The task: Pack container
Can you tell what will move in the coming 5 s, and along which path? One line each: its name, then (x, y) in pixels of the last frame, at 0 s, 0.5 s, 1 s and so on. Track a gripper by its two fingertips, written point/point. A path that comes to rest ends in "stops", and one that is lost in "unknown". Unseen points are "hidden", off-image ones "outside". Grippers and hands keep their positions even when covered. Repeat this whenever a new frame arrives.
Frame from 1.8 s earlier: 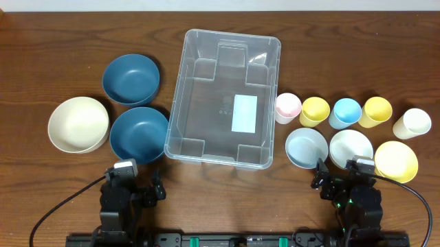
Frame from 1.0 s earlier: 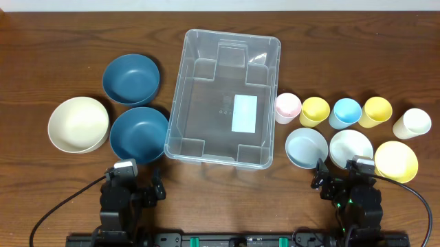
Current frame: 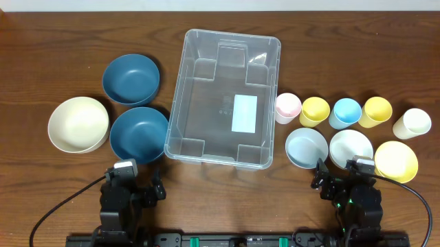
large cream bowl: (78, 125) (78, 125) (78, 125) (78, 125) (78, 125) (78, 125) (77, 125) (69, 128) (60, 109) (150, 62) (209, 64)
robot's left gripper: (126, 169)/(160, 166) (126, 166)/(160, 164) (138, 159)/(171, 159) (94, 105)/(137, 100) (62, 118)/(100, 102) (77, 121)/(110, 109) (85, 122)/(113, 113) (95, 118)/(97, 118) (78, 97)/(78, 97) (195, 74)/(196, 74) (247, 85)/(247, 86)

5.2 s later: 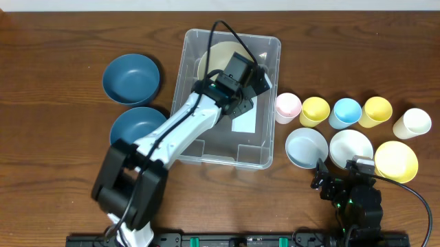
large cream bowl: (225, 68) (219, 78) (219, 78) (219, 78) (219, 78) hidden hidden hidden hidden (221, 79) (221, 79)
large dark blue bowl: (131, 80) (131, 80) hidden (131, 80) (131, 80) (148, 77) (175, 72) (202, 67) (216, 69) (221, 75) (221, 75)
robot's left gripper: (246, 92)/(246, 93) (226, 76)/(237, 96) (127, 66)/(163, 73) (129, 78)/(158, 81) (145, 87)/(169, 91) (155, 93)/(159, 94) (139, 69)/(140, 69) (228, 85)/(229, 85) (245, 93)/(246, 94) (208, 61)/(223, 75) (107, 109)/(131, 108)

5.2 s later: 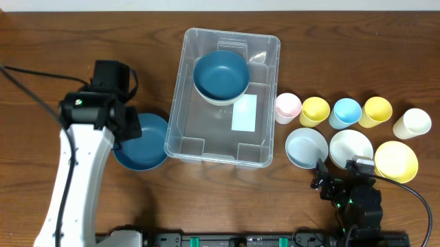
large dark blue bowl: (142, 141) (143, 142) (143, 141) (153, 114) (189, 63) (229, 72) (221, 74) stops
robot's left gripper: (110, 127)/(132, 124) (115, 161)/(134, 153) (126, 157)/(127, 157) (96, 114)/(97, 114) (172, 56)/(173, 56) (206, 66)/(206, 66) (179, 58)/(204, 58) (77, 81)/(129, 71) (69, 94)/(122, 84) stops
robot's right gripper: (319, 160)/(352, 167) (319, 160)/(352, 167) (319, 160)/(352, 167) (319, 160)/(352, 167) (319, 160)/(352, 167) (319, 160)/(352, 167) (319, 160)/(352, 167) (319, 160)/(352, 167) (308, 154)/(333, 161) (327, 147)/(353, 160) (377, 132)/(403, 162)

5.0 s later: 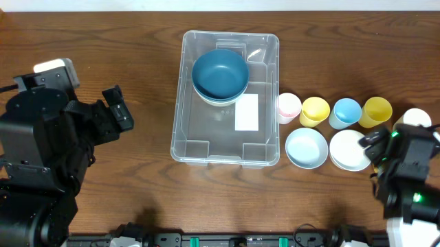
small yellow bowl: (396, 162) (395, 162) (395, 162) (354, 147) (313, 133) (273, 123) (238, 128) (208, 134) stops
robot's right gripper: (377, 132)/(403, 162) (419, 160)/(424, 197) (402, 172)/(405, 198) (402, 186)/(402, 186) (391, 143)/(391, 143) (275, 126)/(275, 126) (226, 125)/(226, 125) (217, 116)/(236, 109) (362, 111)/(385, 130) (377, 145)/(391, 172) (360, 154)/(370, 171)

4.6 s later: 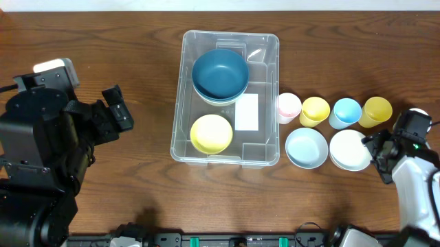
small yellow bowl: (211, 134) (211, 135) (211, 135) (211, 135) hidden (212, 145) stops
small white bowl: (351, 150) (356, 146) (342, 130) (269, 124) (205, 142) (210, 144) stops
small pale blue bowl: (307, 148) (307, 148) (307, 148) (307, 148) (307, 148) hidden hidden (307, 148) (307, 149) (308, 154) (294, 138)
robot's right gripper: (372, 143)/(386, 169) (361, 157)/(367, 167) (365, 148)/(365, 148) (279, 112)/(279, 112) (218, 138)/(222, 136) (208, 132)/(236, 121) (341, 80)/(375, 95) (339, 117)/(364, 135) (318, 145)/(341, 159) (326, 165)/(326, 166) (320, 137)/(320, 137)

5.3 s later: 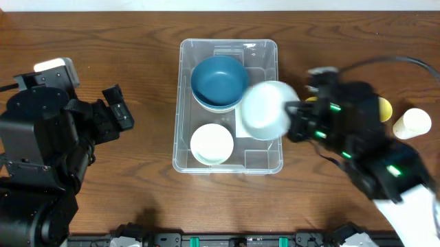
small pale blue bowl: (270, 110) (210, 138) (212, 143) stops
cream cup: (412, 123) (412, 123) (412, 123) (412, 123) (412, 123) (412, 124) (414, 121) (399, 103) (276, 110) (255, 117) (249, 112)
robot's right gripper: (281, 104)/(281, 104) (221, 129)/(232, 128) (263, 90)/(294, 91) (423, 90)/outside (414, 118)/(428, 147) (424, 126)/(433, 154) (413, 145)/(414, 147) (408, 94)/(408, 94) (282, 110)/(282, 110) (265, 120)/(265, 120) (250, 111)/(267, 110)

